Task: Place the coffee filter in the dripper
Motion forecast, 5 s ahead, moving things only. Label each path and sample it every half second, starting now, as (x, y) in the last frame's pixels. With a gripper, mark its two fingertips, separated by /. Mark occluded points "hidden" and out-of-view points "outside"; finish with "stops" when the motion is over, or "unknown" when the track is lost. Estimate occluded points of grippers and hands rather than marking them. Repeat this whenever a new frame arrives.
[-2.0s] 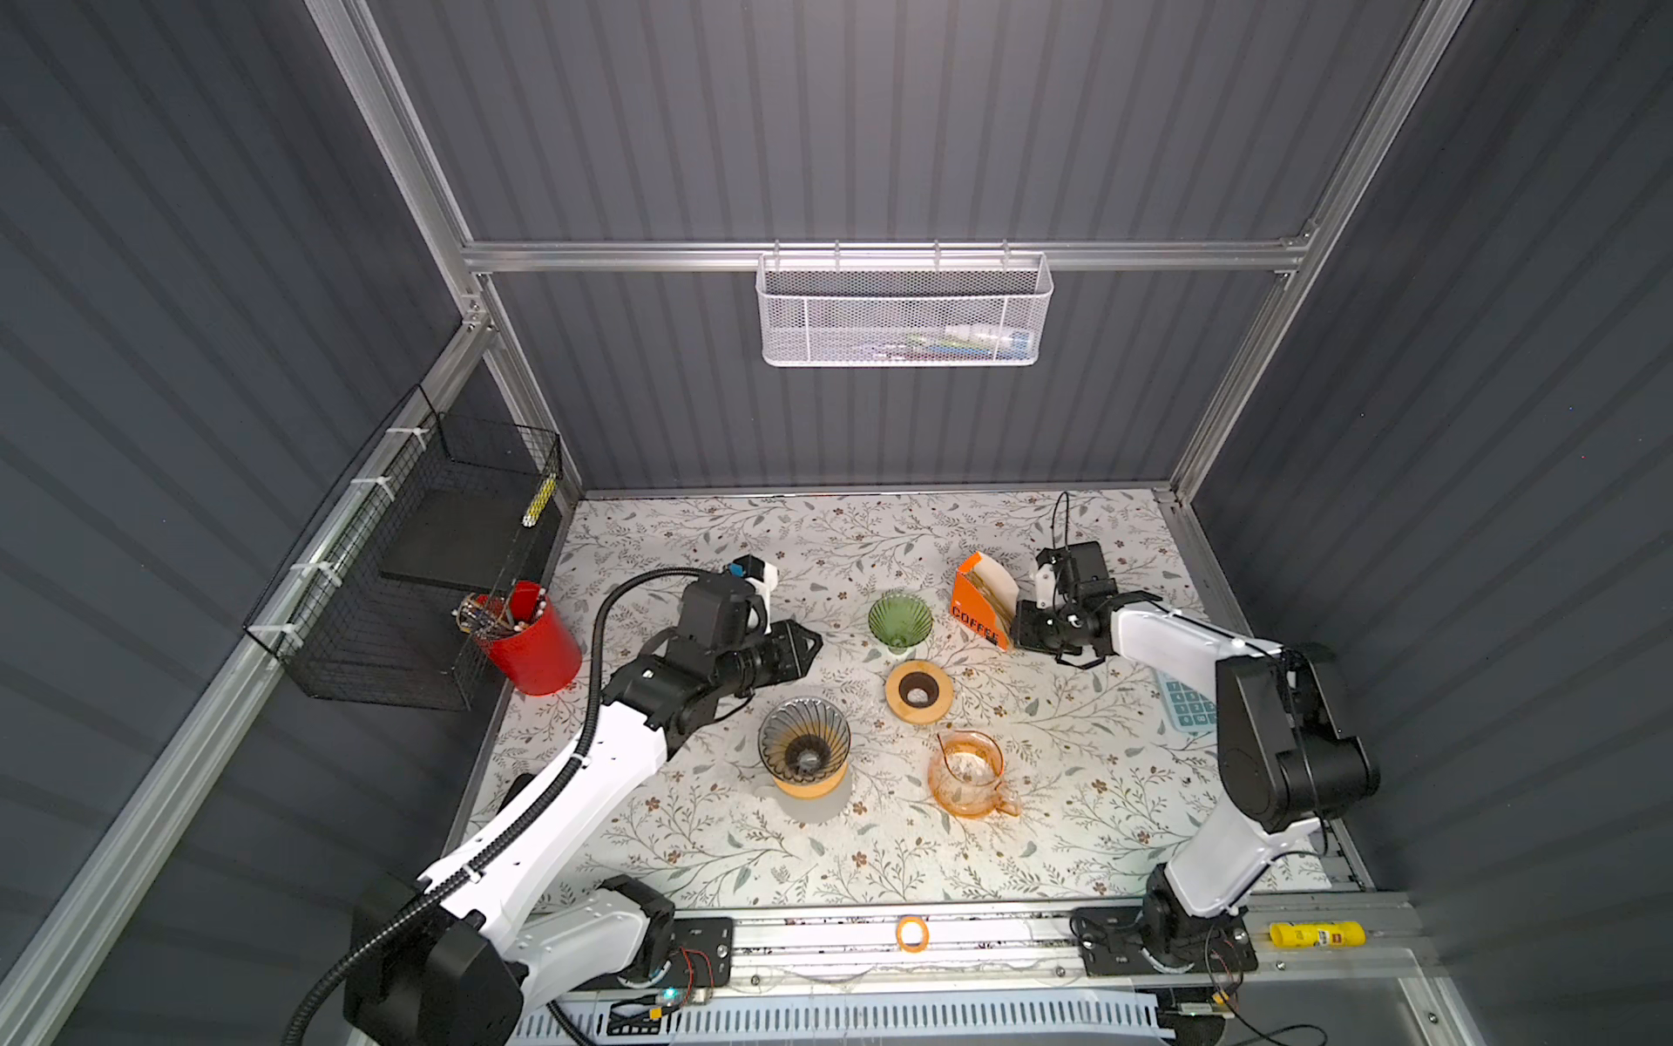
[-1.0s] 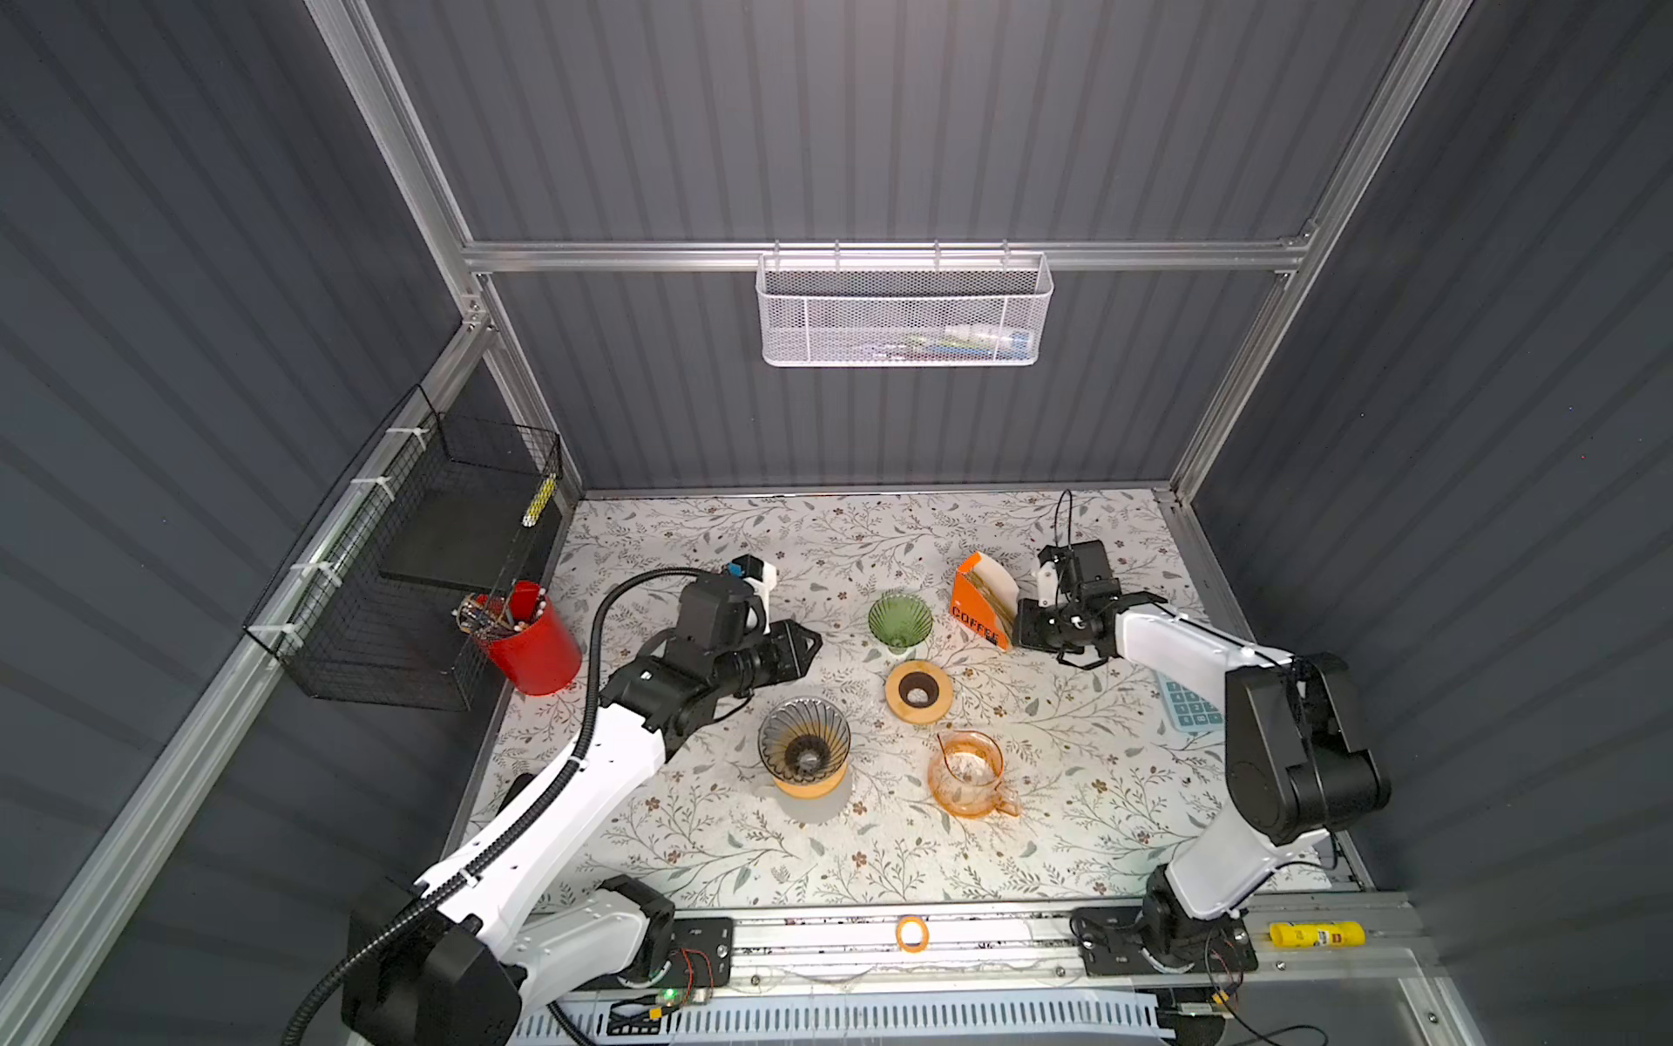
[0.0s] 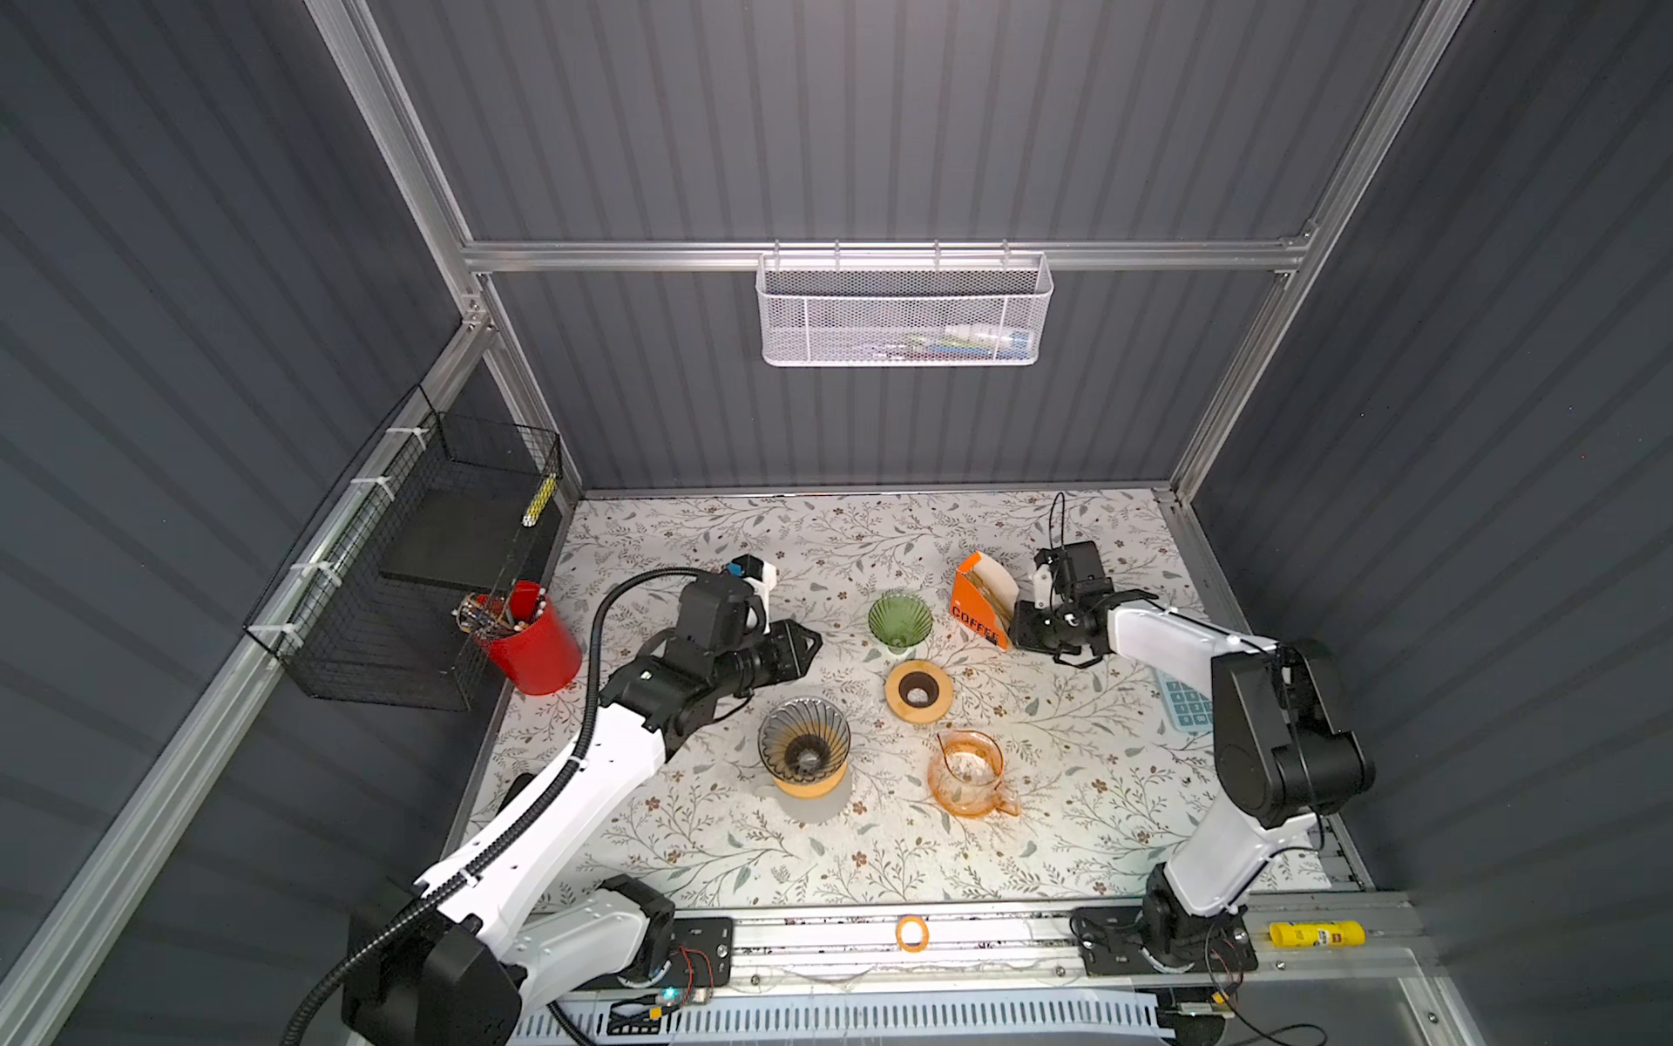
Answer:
brown paper coffee filter: (999, 601) (997, 601) (995, 601) (995, 603) (998, 609) (1002, 617) (1006, 628) (1005, 631) (999, 629) (985, 620) (941, 649)
robot's left gripper: (807, 643)/(820, 640) (807, 643)/(820, 640) (807, 642)/(819, 639) (807, 642)/(819, 639) (806, 644)/(819, 641) (806, 645)/(819, 643) (805, 649)/(818, 647) (806, 649)/(818, 647) (798, 647)/(811, 644) (759, 668)/(777, 664) (712, 703)/(731, 699)
robot's right gripper: (1008, 633)/(1018, 634) (1007, 630)/(1016, 632) (1010, 633)/(1010, 633) (1014, 631)/(1014, 631) (1021, 644)/(1021, 644) (1027, 649)/(1027, 649) (1034, 655)/(1034, 655) (1032, 666)/(1032, 666) (1026, 669)/(1026, 669) (1012, 650)/(1012, 650) (959, 670)/(959, 670)

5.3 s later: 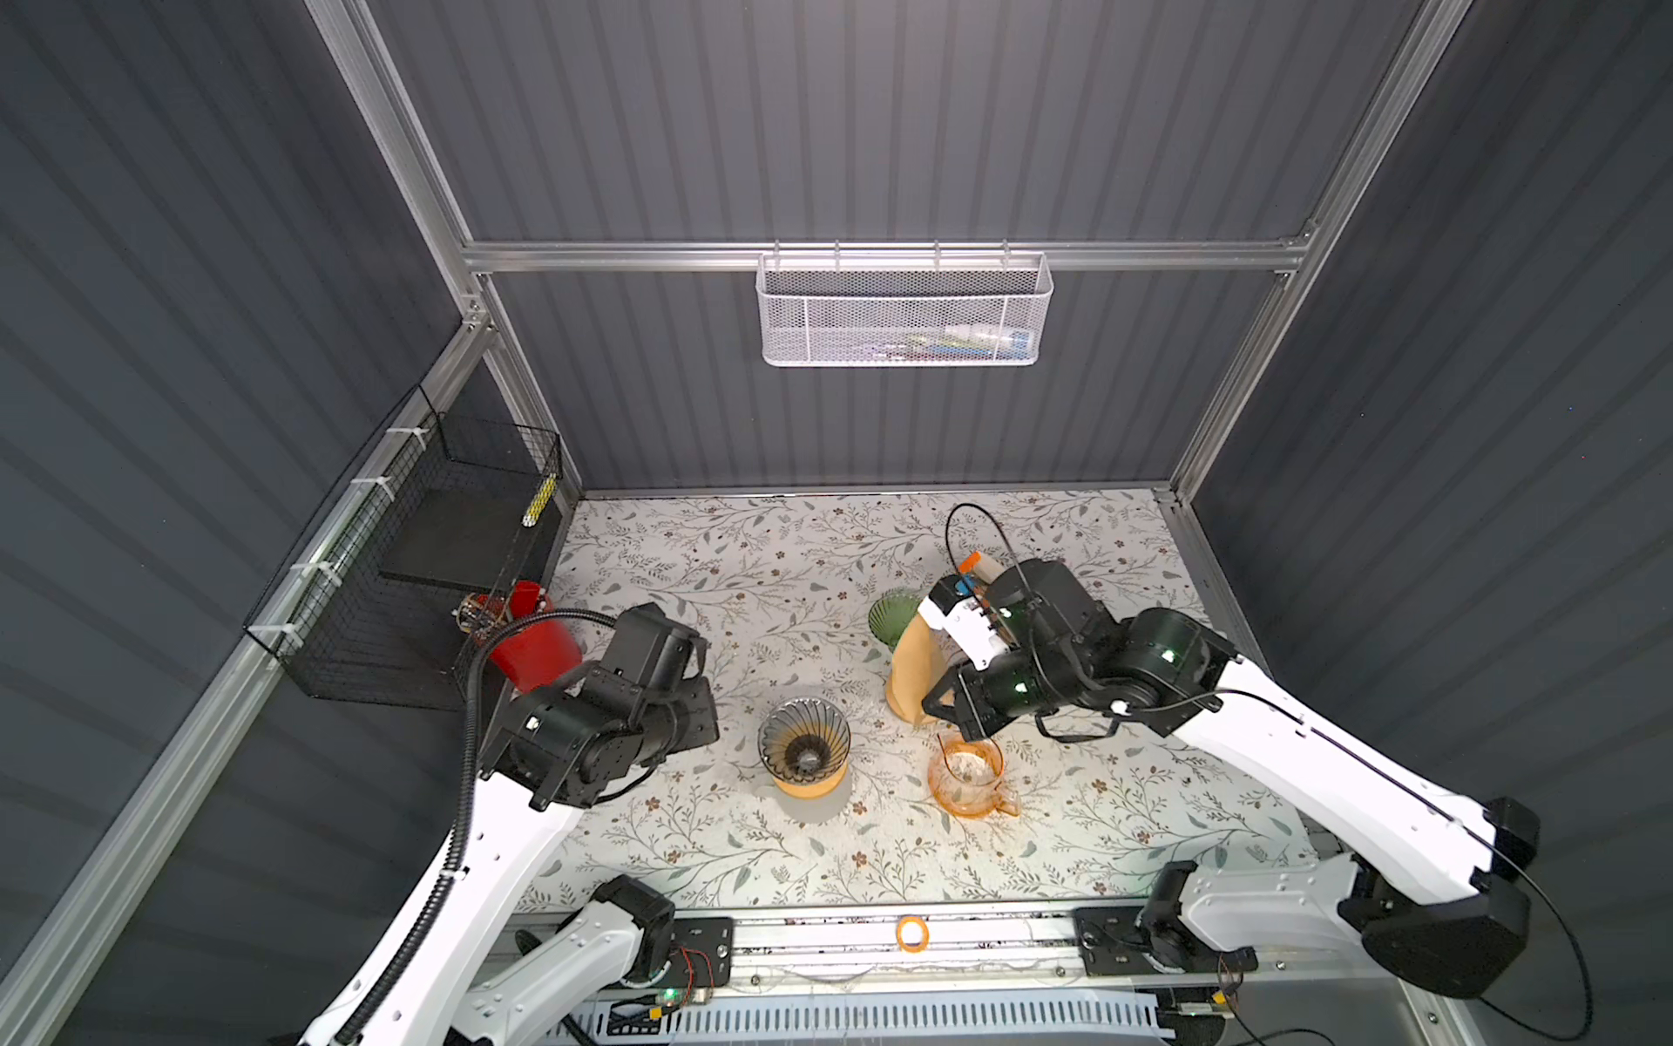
brown paper coffee filter: (915, 669) (829, 698) (795, 726) (776, 750) (779, 744) (788, 732) (794, 727) (801, 727) (813, 731) stops
robot's left gripper: (685, 714)/(702, 710) (685, 710)/(703, 706) (686, 707)/(704, 704) (693, 706)/(711, 703) (702, 703)/(719, 701) (719, 712)/(736, 710) (732, 716)/(750, 715) (747, 719)/(763, 718) (763, 714)/(777, 713) (789, 712)/(802, 713) (812, 704)/(825, 706)
robot's right gripper: (924, 707)/(924, 707) (847, 738)/(847, 738) (805, 763)/(805, 763) (802, 782)/(802, 782) (804, 766)/(804, 766) (810, 753)/(810, 753) (805, 750)/(805, 750) (813, 752)/(818, 751) (823, 747)/(837, 744) (834, 731)/(841, 729) (842, 718)/(842, 718)

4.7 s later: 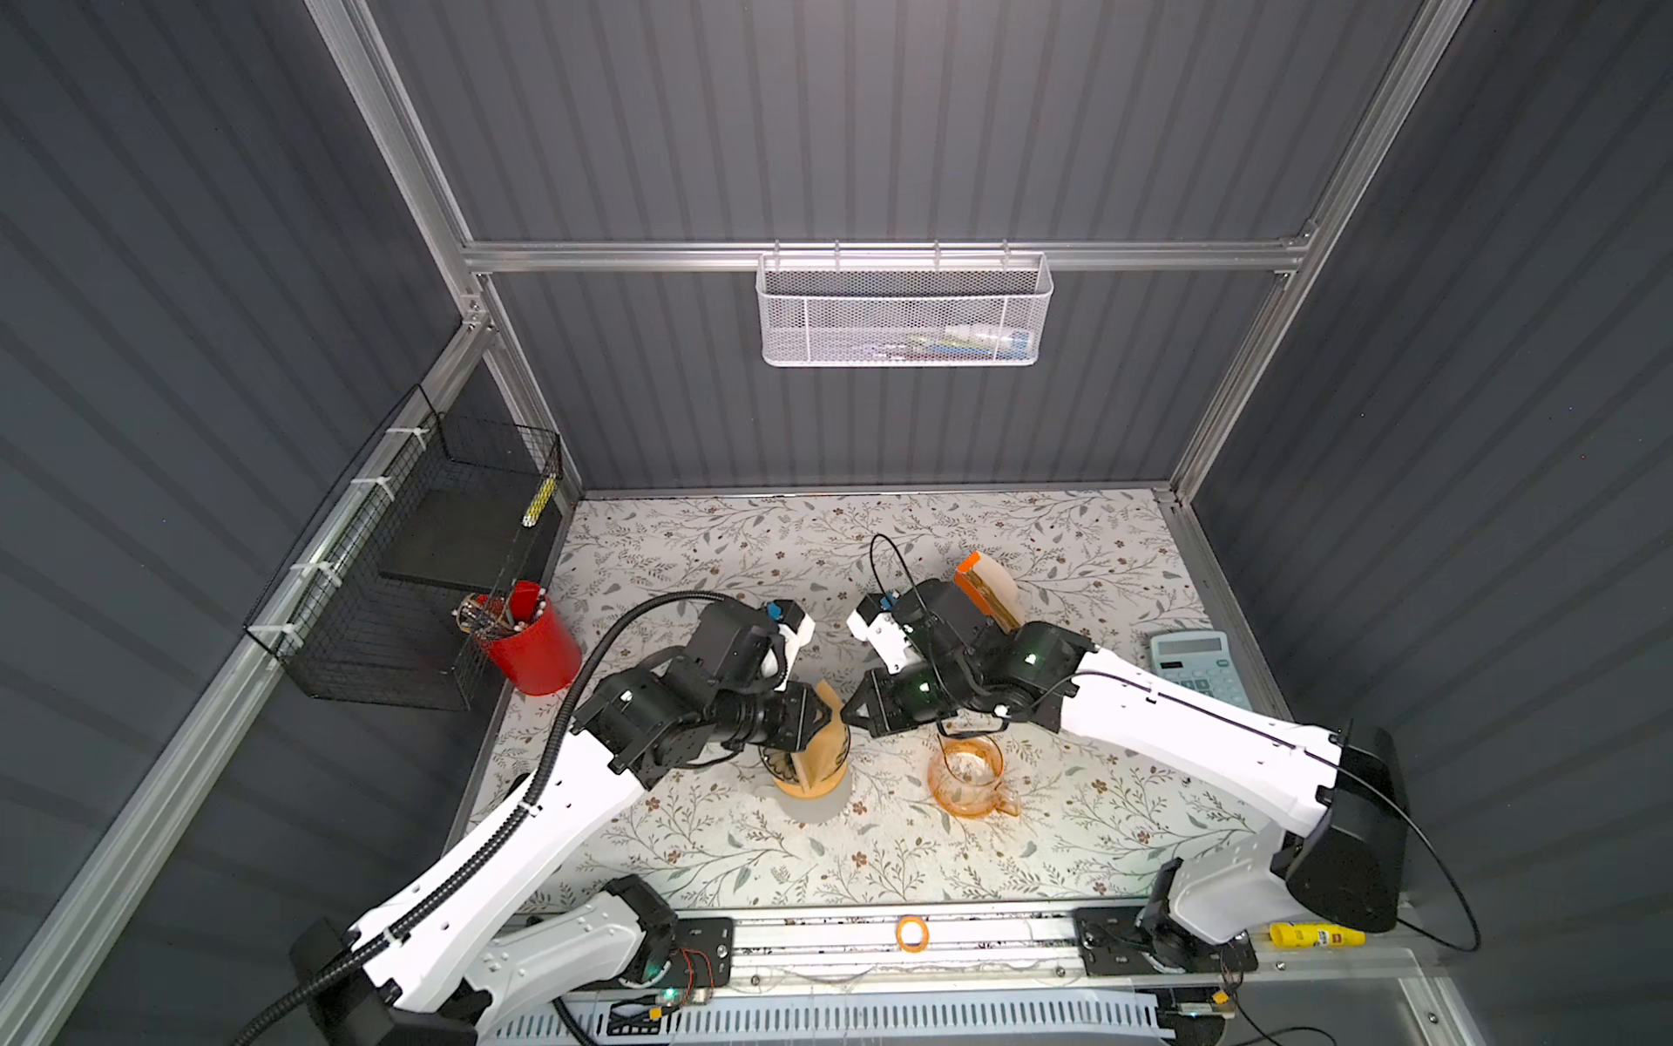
robot's left gripper: (813, 711)/(826, 713) (813, 705)/(825, 707) (805, 717)/(817, 719) (795, 727)/(807, 729) (786, 741)/(798, 743) (782, 747)/(794, 749) (780, 748)/(792, 750) (778, 748)/(789, 749) (779, 743)/(790, 744) (785, 742)/(796, 744) (794, 738)/(805, 740)

